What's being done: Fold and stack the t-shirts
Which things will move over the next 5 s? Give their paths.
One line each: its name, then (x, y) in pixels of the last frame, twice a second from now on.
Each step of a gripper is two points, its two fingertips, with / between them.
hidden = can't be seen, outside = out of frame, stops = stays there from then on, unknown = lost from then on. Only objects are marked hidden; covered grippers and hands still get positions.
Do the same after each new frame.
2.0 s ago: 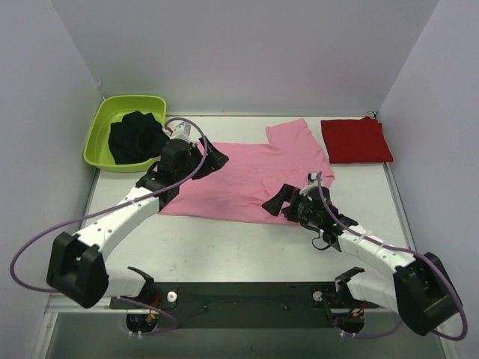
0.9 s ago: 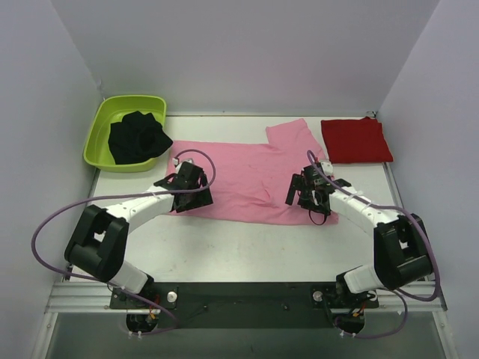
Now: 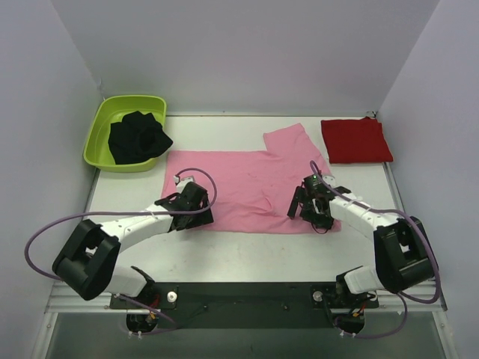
pink t-shirt: (253, 187) (251, 197) (251, 197) (251, 197) (251, 197) (251, 198) (250, 212) stops
left gripper: (213, 221)/(184, 229) (202, 241)/(174, 253) (207, 230)/(181, 239) (200, 201)/(176, 212) (186, 197)/(162, 210) (185, 199)/(160, 213) (185, 201)/(160, 214) (184, 203)/(160, 216) (187, 192)/(162, 204) (189, 182)/(164, 194) (192, 182)/(163, 196)
right gripper: (290, 217)/(311, 223) (293, 241)/(313, 247) (281, 225)/(303, 231) (235, 234)/(256, 234) (225, 237)/(246, 235) (225, 242)/(246, 241) (227, 267)/(248, 265) (231, 277)/(252, 275) (255, 213)/(275, 216) (274, 165)/(295, 172) (279, 168)/(304, 177)

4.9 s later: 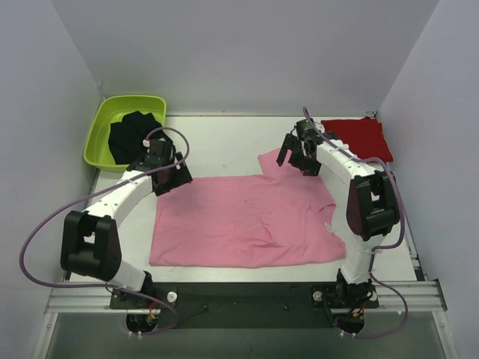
pink t-shirt: (250, 215) (250, 215) (250, 216) (251, 222) (251, 226) stops
left gripper: (192, 179)/(163, 194) (192, 188)/(164, 203) (195, 196)/(166, 211) (194, 208)/(165, 222) (193, 192)/(163, 208) (190, 181)/(162, 197) (180, 183)/(160, 197) (173, 183)/(160, 194) (170, 182)/(162, 190) (170, 183)/(164, 188) (171, 193)/(167, 197)
right gripper: (279, 165)/(304, 174) (280, 178)/(306, 187) (282, 183)/(307, 192) (286, 191)/(310, 201) (282, 184)/(306, 193) (280, 178)/(303, 186) (281, 180)/(304, 187) (282, 180)/(305, 188) (282, 180)/(305, 188) (289, 176)/(313, 186) (294, 157)/(317, 167)

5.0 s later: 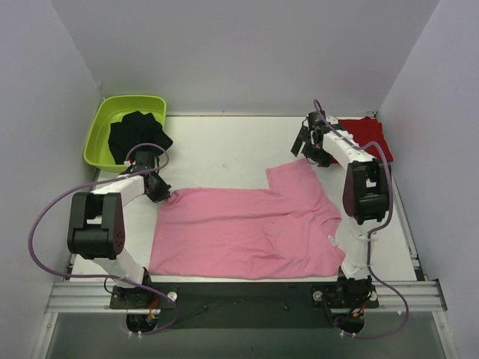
pink t-shirt: (251, 228) (251, 228) (251, 228) (251, 228) (251, 228) (249, 224) (249, 229) (249, 236) (249, 241) stops
left gripper: (171, 194)/(167, 198) (171, 194)/(167, 198) (171, 194)/(167, 198) (171, 194)/(167, 198) (170, 193)/(166, 197) (162, 176)/(159, 180) (157, 186)/(154, 189) (156, 193)/(153, 197) (157, 201)/(154, 204) (159, 208)/(156, 211) (161, 213)/(158, 216)
right gripper: (294, 155)/(317, 165) (298, 153)/(319, 164) (299, 153)/(313, 162) (302, 157)/(308, 161) (303, 159)/(306, 162) (314, 149)/(317, 151) (330, 167)/(332, 169) (335, 194)/(337, 197) (337, 217)/(339, 221) (337, 236)/(339, 239) (331, 245)/(334, 248)

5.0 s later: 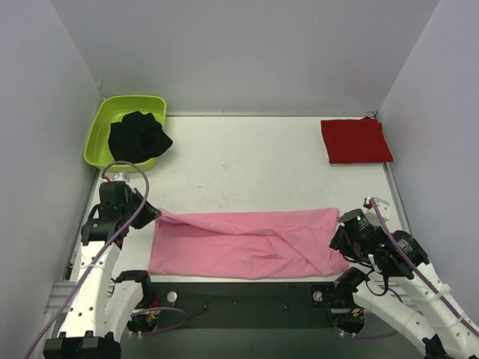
left gripper: (162, 213)/(159, 217) (165, 209)/(136, 232) (175, 204)/(145, 227) (176, 201)/(146, 223) (176, 202)/(147, 224) (177, 202)/(147, 226) (176, 204)/(147, 227) stops
right gripper: (330, 245)/(333, 248) (303, 223)/(312, 228) (289, 215)/(302, 220) (291, 216)/(303, 221) (283, 230)/(295, 238) (274, 244)/(287, 255) (261, 240)/(273, 249) (246, 229)/(257, 236) (239, 237)/(250, 243) (226, 237)/(237, 244) (212, 228)/(222, 236)

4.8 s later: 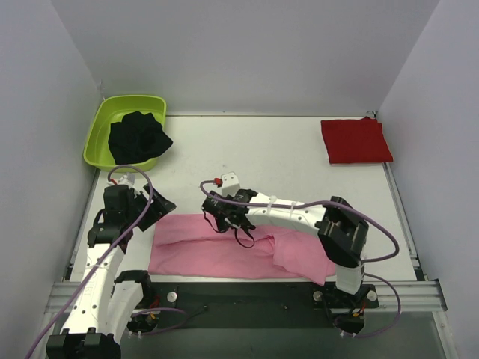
pink t-shirt: (249, 245) (249, 245) (248, 249) (248, 251) (248, 251) (248, 251) (247, 246) (231, 221) (227, 211) (224, 205) (224, 203)
left gripper: (176, 206)/(146, 230) (176, 207)/(146, 230) (176, 207)/(146, 230) (176, 205)/(146, 227) (176, 203)/(145, 225) (177, 203)/(146, 224) (176, 201)/(145, 222) (173, 198)/(142, 219) (179, 202)/(149, 221) (187, 206)/(158, 223) (197, 218)/(168, 233)
right gripper: (213, 224)/(223, 232) (210, 233)/(221, 240) (208, 249)/(220, 256) (246, 231)/(262, 238) (278, 209)/(297, 216) (283, 206)/(303, 216) (277, 196)/(297, 207) (253, 152)/(272, 165) (248, 146)/(269, 158) (247, 145)/(270, 157) (250, 163)/(275, 174)

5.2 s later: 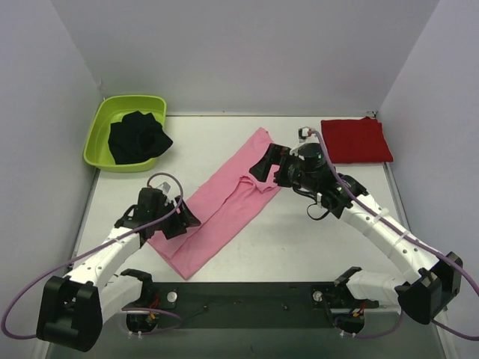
pink t-shirt: (224, 203) (224, 203) (241, 207) (261, 210) (263, 210) (263, 210) (263, 210) (255, 199) (249, 189) stops
left gripper: (201, 224)/(172, 238) (201, 226)/(174, 240) (234, 243)/(206, 253) (279, 253)/(248, 257) (266, 221)/(242, 233) (224, 208)/(197, 224) (211, 202)/(183, 218) (209, 203)/(179, 219) (208, 205)/(176, 220) (222, 243)/(189, 253) (237, 248)/(205, 257)
right gripper: (252, 174)/(277, 183) (254, 181)/(278, 191) (256, 183)/(280, 192) (267, 180)/(290, 189) (261, 176)/(283, 184) (247, 159)/(269, 167) (242, 155)/(263, 165) (232, 145)/(251, 157) (223, 136)/(242, 150) (255, 171)/(275, 177) (272, 219)/(291, 223)

